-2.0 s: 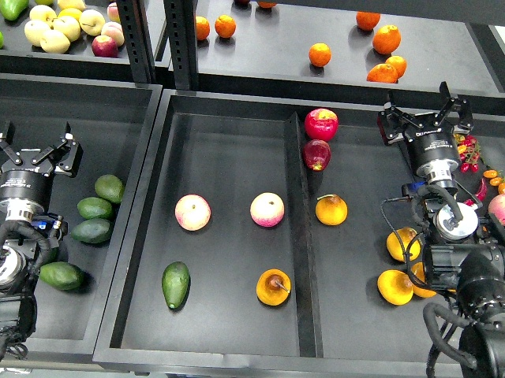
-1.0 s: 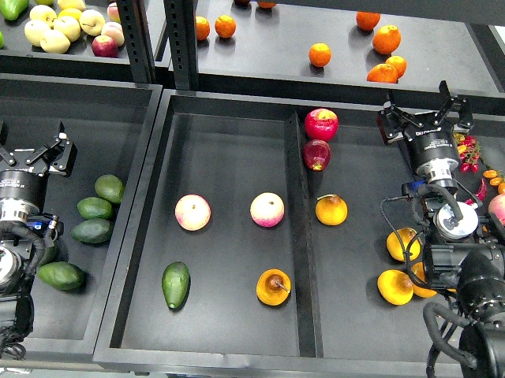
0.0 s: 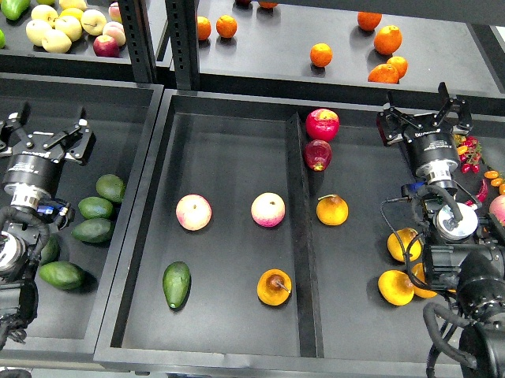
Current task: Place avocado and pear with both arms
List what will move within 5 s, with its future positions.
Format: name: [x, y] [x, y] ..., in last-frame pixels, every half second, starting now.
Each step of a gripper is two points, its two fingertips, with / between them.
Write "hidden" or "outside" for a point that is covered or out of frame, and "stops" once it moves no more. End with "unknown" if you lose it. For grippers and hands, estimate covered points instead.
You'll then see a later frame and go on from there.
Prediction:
robot's left gripper: [52, 98]/[101, 109] [104, 57]/[139, 100] [171, 219]/[148, 257] [214, 262]/[177, 280] [197, 264]/[157, 270] [185, 260]/[146, 263] [185, 269]/[146, 271] [181, 274]/[142, 277] [182, 275]/[143, 279] [183, 279]/[144, 283] [186, 286]/[152, 290]
robot's right gripper: [440, 94]/[392, 100] [440, 94]/[393, 100] [439, 96]/[392, 102] [437, 97]/[390, 104] [440, 97]/[393, 103] [441, 97]/[393, 102] [442, 95]/[394, 101] [444, 94]/[395, 100] [450, 94]/[401, 98] stops

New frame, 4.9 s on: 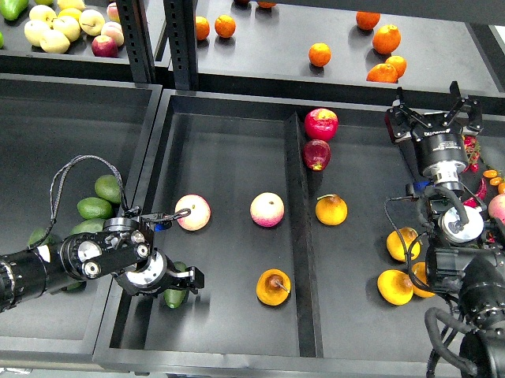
green avocado: [175, 284] [175, 284] [179, 286] [183, 252] [135, 198] [81, 209] [69, 224] [65, 239] [68, 242] [72, 246] [74, 247]
dark green avocado: [42, 247] [42, 247] [42, 247] [42, 247] [42, 247] [42, 247] [42, 247] [42, 247] [38, 247] [33, 247] [31, 247]
robot's left gripper: [185, 285]/[149, 288] [181, 284]/[158, 288] [182, 281]/[165, 286] [189, 252]/[172, 258] [135, 186]/[117, 195] [78, 199]/[60, 210] [68, 220]/[50, 233] [69, 229]/[48, 245] [71, 227]/[47, 246] [72, 221]/[37, 249] [72, 214]/[40, 243]
robot's right gripper: [451, 92]/[402, 96] [453, 93]/[404, 96] [453, 95]/[404, 98] [453, 96]/[404, 100] [451, 96]/[403, 100] [453, 94]/[404, 97] [454, 91]/[405, 95] [454, 91]/[405, 94] [454, 93]/[405, 96] [438, 95]/[390, 102] [394, 73]/[349, 91]

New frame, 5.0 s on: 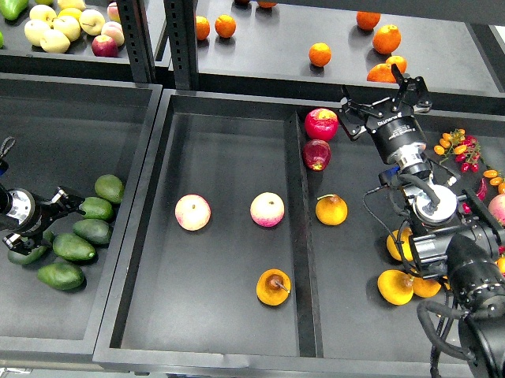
yellow-orange pear: [273, 287] [273, 287] [273, 287] [273, 287] [273, 287] [273, 287] [273, 287] [273, 287] [271, 284] [270, 281] [275, 272]
robot's left gripper: [72, 214]/[40, 243] [82, 210]/[52, 240] [122, 208]/[93, 237] [126, 204]/[98, 233] [127, 203]/[100, 233] [128, 202]/[101, 232] [128, 204]/[101, 235] [127, 206]/[100, 236] [127, 207]/[100, 238] stops
robot's right gripper: [394, 72]/[348, 90] [298, 111]/[288, 156] [279, 162]/[286, 204] [300, 199]/[320, 235] [299, 243]/[325, 275] [275, 256]/[302, 287] [269, 263]/[294, 291] [270, 264]/[289, 287] [273, 270]/[283, 285] [276, 270]/[280, 277] [271, 262]/[273, 266]

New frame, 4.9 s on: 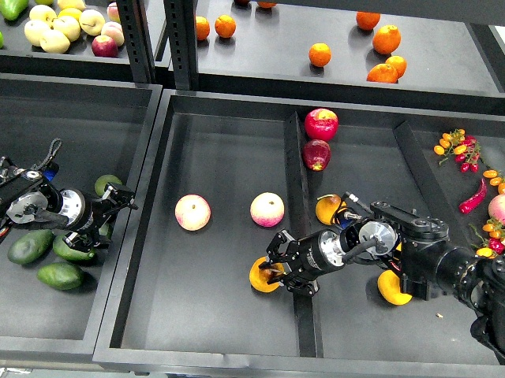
yellow-orange pear: [267, 274] [311, 266] [356, 258] [371, 261] [366, 274] [360, 286] [360, 293] [365, 294] stops
robot's left gripper: [126, 210]/[100, 240] [126, 211]/[100, 241] [124, 210]/[98, 241] [123, 208]/[97, 239] [123, 209]/[97, 240] [123, 207]/[97, 238] [122, 177]/[110, 215] [130, 101]/[149, 142] [151, 105]/[182, 135] [116, 96]/[155, 110] [56, 91]/[102, 92]
robot's right gripper: [272, 265]/[274, 269] [282, 236]/[283, 240] [369, 232]/[370, 236] [375, 270]/[377, 276] [364, 283]/[369, 295] [365, 264]/[382, 303] [379, 217]/[384, 258] [386, 149]/[370, 189] [349, 111]/[315, 136] [389, 92]/[346, 100] [436, 95]/[392, 91]

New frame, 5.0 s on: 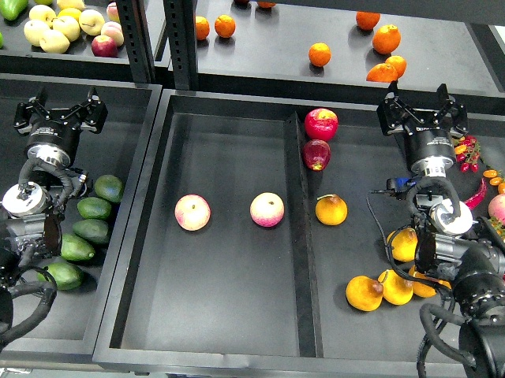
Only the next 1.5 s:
robot's left gripper: [57, 91]/[102, 92] [40, 90]/[88, 91] [23, 78]/[75, 82] [20, 85]/[72, 88]
robot's right gripper: [436, 94]/[392, 91] [436, 89]/[392, 85] [428, 98]/[383, 101] [438, 87]/[391, 90]

